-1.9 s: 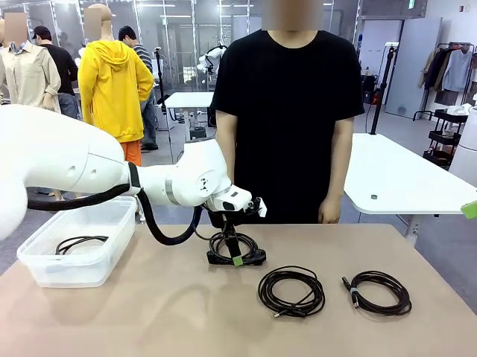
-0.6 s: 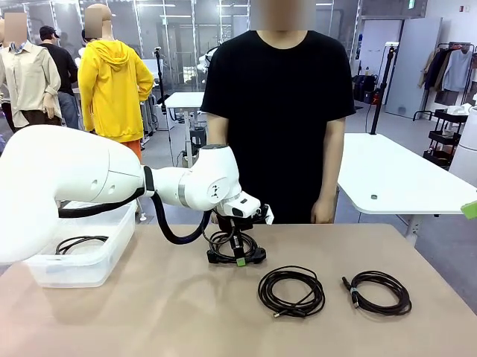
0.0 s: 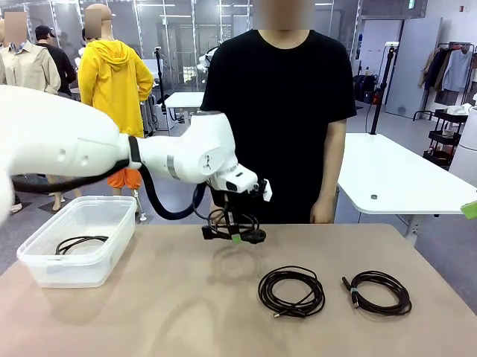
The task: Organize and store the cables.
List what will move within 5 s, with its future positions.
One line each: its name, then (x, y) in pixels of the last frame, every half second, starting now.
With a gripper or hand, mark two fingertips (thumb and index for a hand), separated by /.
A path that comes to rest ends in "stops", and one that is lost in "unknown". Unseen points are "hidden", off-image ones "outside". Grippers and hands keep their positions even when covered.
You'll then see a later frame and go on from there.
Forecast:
black power cord with plugs: (234, 226) (193, 207) (140, 217) (126, 224) (114, 217) (88, 201) (64, 213) (70, 233) (76, 246) stops
large coiled black cable: (291, 292) (291, 292) (291, 292) (284, 272) (289, 239) (311, 195) (318, 164) (333, 149) (343, 141) (339, 139) (337, 139)
hand on the left: (221, 216)/(218, 225) (222, 213)/(218, 223) (213, 209)/(212, 218) (205, 210)/(204, 219) (211, 215)/(209, 225) (249, 208)/(247, 221) (317, 159)/(325, 175) (337, 148)/(343, 157) (353, 138)/(358, 146) (349, 134)/(352, 143) (352, 132)/(354, 140)
hand on the right: (312, 217)/(316, 225) (299, 213)/(299, 218) (302, 267)/(310, 275) (295, 279)/(306, 284) (298, 253)/(308, 256) (312, 196)/(320, 201) (319, 162)/(326, 171) (339, 147)/(344, 155) (352, 137)/(356, 143) (348, 135)/(351, 142) (347, 133)/(351, 140)
robot's left gripper: (238, 240)/(238, 237) (196, 221)/(197, 217) (137, 233)/(140, 228) (115, 240)/(118, 234) (123, 236)/(127, 230) (81, 217)/(86, 211) (60, 229)/(64, 223) (72, 246)/(80, 223) (70, 243)/(78, 217) (63, 239)/(71, 214) (64, 241)/(71, 216)

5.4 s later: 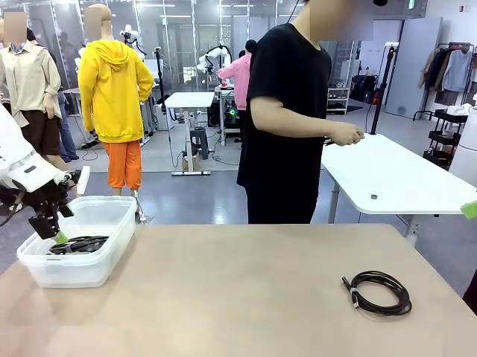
large coiled black cable: (338, 139) (339, 148) (346, 145) (348, 144) (347, 139) (347, 138) stops
small gray cable tie: (374, 197) (374, 197) (368, 189) (358, 160) (356, 126) (361, 124) (362, 126) (361, 126) (360, 128) (358, 129) (356, 128)
hand on the left: (361, 132)/(363, 138) (365, 163)/(369, 169) (364, 185)/(369, 188) (356, 156)/(360, 159) (354, 119)/(358, 124) (360, 116)/(364, 121) (362, 118)/(366, 124) (361, 118)/(365, 125) (362, 118)/(367, 124) (362, 117)/(369, 122) (359, 113)/(364, 118)
hand on the right: (350, 132)/(355, 138) (351, 140)/(359, 143) (348, 139)/(363, 138) (354, 136)/(368, 137) (358, 127)/(369, 130) (360, 122)/(368, 124) stops
robot's left gripper: (64, 241)/(71, 216) (64, 228)/(67, 205) (36, 216)/(32, 198) outside stops
robot's right gripper: outside/(467, 212) outside/(467, 212) outside/(467, 212) outside/(467, 212) outside/(467, 212) outside/(467, 212) (453, 205)/(425, 221) (402, 240)/(365, 247) (371, 265)/(335, 267) (368, 288)/(333, 287) (364, 300)/(344, 298)

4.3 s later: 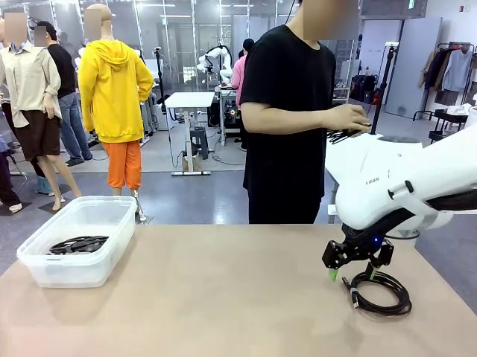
large coiled black cable: (344, 134) (345, 134) (346, 134) (346, 134) (346, 133) (345, 130) (343, 126) (341, 124) (336, 124) (326, 125) (317, 126)
small coiled black cable: (379, 293) (379, 293) (379, 293) (379, 291) (372, 277) (337, 242) (268, 253) (239, 281) (235, 292) stops
hand on the left: (363, 118)/(370, 123) (360, 115)/(366, 120) (358, 111)/(362, 116) (359, 114)/(363, 119) (359, 116)/(363, 123) (355, 114)/(360, 120) (351, 102)/(357, 107) (347, 100)/(355, 103) (342, 98)/(349, 104) (330, 103)/(336, 108) (320, 110)/(323, 116)
hand on the right: (359, 123)/(369, 128) (359, 123)/(369, 128) (358, 123)/(368, 127) (358, 123)/(368, 127) (359, 122)/(368, 126) (357, 119)/(364, 125) (352, 113)/(359, 119) (348, 110)/(355, 117) (343, 108)/(350, 116) (331, 110)/(337, 116) (323, 109)/(326, 117)
robot's left gripper: outside/(0, 208) outside/(0, 208) outside/(0, 208) outside/(0, 208) outside/(0, 208) outside/(0, 208) outside/(1, 208) outside/(0, 208) outside/(1, 208) (23, 231)/(36, 205) (94, 229)/(101, 209)
robot's right gripper: (368, 280)/(333, 280) (371, 296)/(336, 292) (358, 300)/(349, 299) (357, 297)/(349, 296) (356, 278)/(350, 278) (325, 234)/(318, 234) (239, 255)/(233, 255) (213, 286)/(207, 286) (228, 284)/(199, 286) (250, 262)/(217, 260) (319, 236)/(289, 234)

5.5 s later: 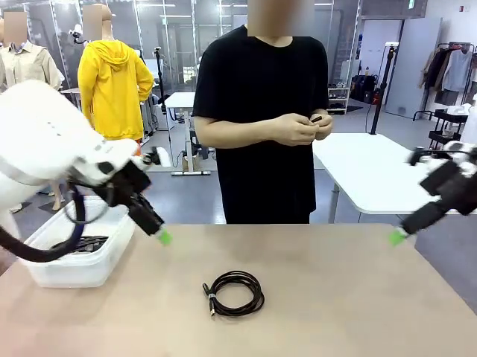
large coiled black cable: (310, 123) (312, 135) (320, 151) (321, 162) (325, 178) (342, 243) (367, 284) (370, 285) stops
small coiled black cable: (235, 294) (235, 294) (235, 294) (235, 294) (235, 294) (235, 294) (235, 294) (233, 295) (231, 296) (215, 267) (171, 236)
small gray cable tie: (312, 123) (312, 135) (312, 150) (305, 161) (312, 163) (335, 221) (363, 266) stops
hand on the left: (311, 121)/(318, 128) (312, 132)/(315, 139) (312, 145)/(315, 155) (307, 158)/(308, 167) (310, 163)/(314, 171) (326, 222)/(336, 229) (353, 262)/(364, 268) (312, 222)/(311, 230) (239, 209)/(235, 219) (213, 214)/(209, 224) (220, 221)/(215, 231)
hand on the right: (313, 117)/(317, 123) (316, 129)/(317, 138) (324, 147)/(319, 155) (325, 158)/(331, 166) (330, 173)/(341, 181) (316, 188)/(319, 195) (306, 185)/(306, 193) (308, 193)/(307, 201) (304, 209)/(306, 215) (299, 217)/(303, 222) (297, 217)/(301, 223)
robot's left gripper: (169, 240)/(163, 223) (202, 256)/(191, 239) (204, 257)/(191, 240) (206, 257)/(192, 241) (216, 267)/(188, 259) (220, 282)/(186, 280) (228, 294)/(195, 295) (222, 297)/(201, 297) (213, 300)/(207, 300) (202, 262)/(196, 262) (152, 228)/(146, 227)
robot's right gripper: (404, 236)/(392, 242) (457, 235)/(460, 254) (463, 240)/(471, 263) stops

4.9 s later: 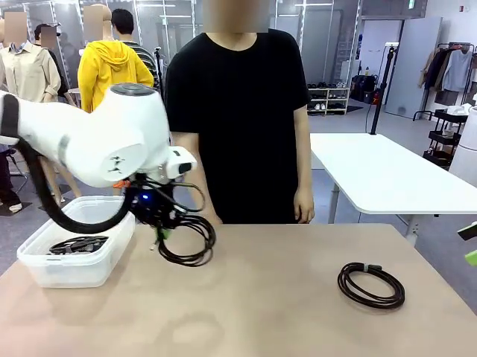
small coiled black cable: (185, 240) (114, 218) (74, 228) (81, 233) (83, 236) stops
hand on the left: (221, 222)/(216, 231) (214, 221)/(209, 231) (246, 218)/(241, 227) (236, 210)/(234, 219) (215, 214)/(213, 223) (185, 216)/(182, 225) (173, 217)/(169, 226) (184, 218)/(181, 227) (194, 217)/(190, 226) stops
hand on the right: (297, 216)/(300, 222) (298, 217)/(303, 223) (309, 216)/(311, 222) (309, 217)/(312, 223) (289, 218)/(293, 225) (262, 218)/(266, 226) (254, 219)/(258, 226) (266, 219)/(271, 226) (276, 219)/(280, 226) stops
robot's left gripper: (165, 233)/(159, 232) (99, 213)/(94, 211) (56, 226)/(50, 225) (67, 233)/(53, 234) (78, 229)/(48, 229) (83, 228)/(50, 228) (82, 228)/(48, 228) (84, 226)/(50, 226) (72, 197)/(51, 191) (31, 231)/(24, 213) (30, 231)/(23, 213)

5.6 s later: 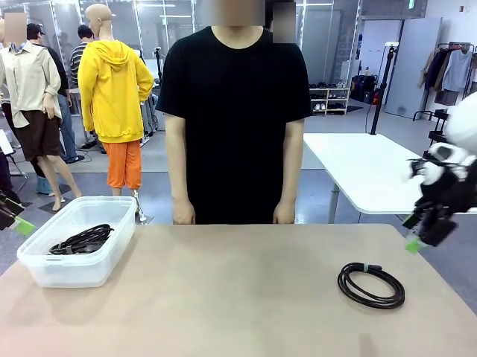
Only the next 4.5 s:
large coiled black cable: (371, 286) (371, 286) (371, 286) (370, 285) (365, 280) (326, 276) (278, 271) (248, 286) (247, 293) (247, 295)
small gray cable tie: (366, 268) (366, 268) (366, 268) (366, 267) (363, 262) (326, 255) (280, 248) (249, 263) (248, 270) (249, 275)
robot's left gripper: (30, 230)/(23, 212) (30, 230)/(23, 212) (30, 230)/(23, 212) (30, 230)/(23, 212) (30, 230)/(23, 212) (30, 230)/(23, 212) (30, 230)/(23, 212) (30, 230)/(23, 212) (23, 230)/(17, 212) outside
robot's right gripper: (405, 229)/(408, 251) (371, 248)/(370, 268) (370, 260)/(370, 277) (367, 264)/(367, 276) (365, 266)/(365, 270) (349, 248)/(349, 251) (282, 250)/(282, 253) (248, 266)/(247, 269) (249, 265)/(246, 279) (257, 247)/(253, 265)

